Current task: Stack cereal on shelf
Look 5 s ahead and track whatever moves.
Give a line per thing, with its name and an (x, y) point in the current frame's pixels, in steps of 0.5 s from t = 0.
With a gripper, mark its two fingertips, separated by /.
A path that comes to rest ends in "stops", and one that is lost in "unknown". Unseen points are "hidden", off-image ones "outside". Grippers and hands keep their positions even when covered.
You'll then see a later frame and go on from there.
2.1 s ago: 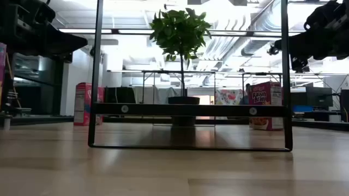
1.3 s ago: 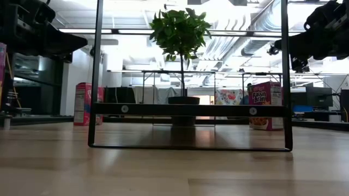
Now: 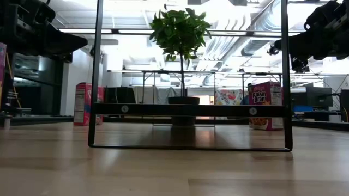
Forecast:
robot's right gripper: (275, 45)/(275, 45) (275, 45)/(275, 45) (275, 45)/(275, 45) (277, 12)/(277, 13) (268, 50)/(278, 53) (262, 79)/(271, 79) (264, 91)/(272, 91) (263, 84)/(270, 86) (265, 90)/(272, 91) (273, 102)/(280, 101) (273, 102)/(278, 101)

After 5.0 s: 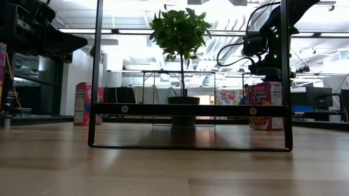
red Froot Loops box: hidden (265, 82) (237, 54) (222, 66) (212, 84) (206, 85) (206, 87) stops
robot's right gripper: (273, 102)/(278, 101) (262, 74)/(265, 75) (237, 39)/(241, 42) (216, 64)/(221, 66) (209, 76)/(214, 77) (204, 77)/(212, 79) (202, 76)/(211, 78) (200, 67)/(206, 69) (222, 60)/(224, 60) (224, 75)/(224, 75) (218, 92)/(218, 92)

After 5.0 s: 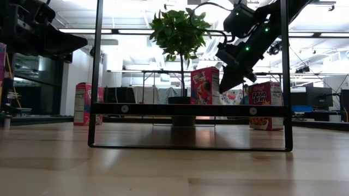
red Froot Loops box: (89, 104) (89, 104) (89, 104) (89, 104) (89, 104) (89, 104) (89, 104) (89, 104) (89, 104) (93, 99) (110, 74)
robot's left gripper: (88, 43)/(88, 43) (88, 43)/(88, 43) (88, 43)/(88, 43) (88, 43)/(88, 43) (90, 26)/(90, 26) (92, 46)/(100, 43) (86, 74)/(102, 73) (85, 87)/(101, 85) (83, 100)/(98, 100) (85, 101)/(95, 100) (113, 65)/(117, 61)
robot's right gripper: (218, 92)/(218, 92) (216, 92)/(216, 92) (217, 85)/(217, 85) (231, 52)/(231, 52) (247, 40)/(247, 40) (246, 43)/(246, 43) (242, 56)/(242, 56) (239, 56)/(239, 56) stops

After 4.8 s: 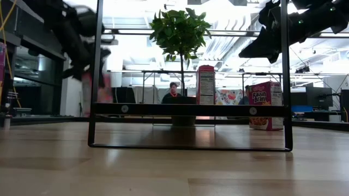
red Froot Loops box: (97, 94) (131, 44) (170, 64) (174, 78) (176, 83) (178, 86) (178, 87) (178, 87) (178, 87) (180, 86) (181, 85)
robot's left gripper: (99, 88)/(105, 85) (132, 39)/(135, 34) (170, 59)/(174, 57) (174, 74)/(179, 72) (176, 73)/(181, 71) (175, 73)/(181, 71) (175, 62)/(183, 57) (153, 65)/(155, 64) (159, 80)/(159, 80) (170, 93)/(170, 93) (172, 91)/(172, 91)

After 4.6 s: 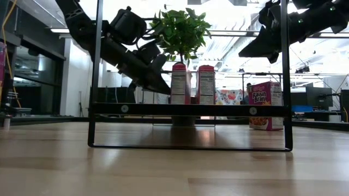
purple Raisin Bran box: (266, 106) (266, 106) (266, 106) (266, 106) (266, 106) (265, 105) (254, 74) (236, 74) (221, 81) (216, 82) (216, 82)
robot's left gripper: (171, 92)/(171, 92) (170, 89)/(170, 89) (152, 45)/(152, 45) (142, 37)/(142, 37) (142, 35)/(142, 35) (142, 34)/(142, 34) (142, 24)/(142, 24) (142, 21)/(142, 21) stops
robot's right gripper: (239, 55)/(239, 55) (239, 56)/(239, 56) (247, 54)/(253, 59) (256, 71)/(270, 74) (253, 90)/(267, 89) (258, 97)/(267, 96) (257, 69)/(260, 73) (229, 51)/(233, 55) (219, 71)/(224, 72) (214, 71)/(220, 72) (211, 70)/(219, 71)

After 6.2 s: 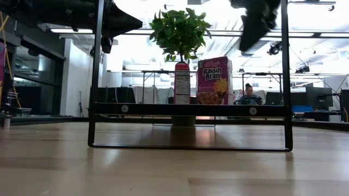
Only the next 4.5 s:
robot's right gripper: (241, 51)/(245, 52) (239, 82)/(239, 83) (230, 95)/(230, 95) (229, 97)/(229, 97) (229, 94)/(229, 94) (229, 94)/(229, 94) (227, 100)/(227, 100) (222, 102)/(222, 102) stops

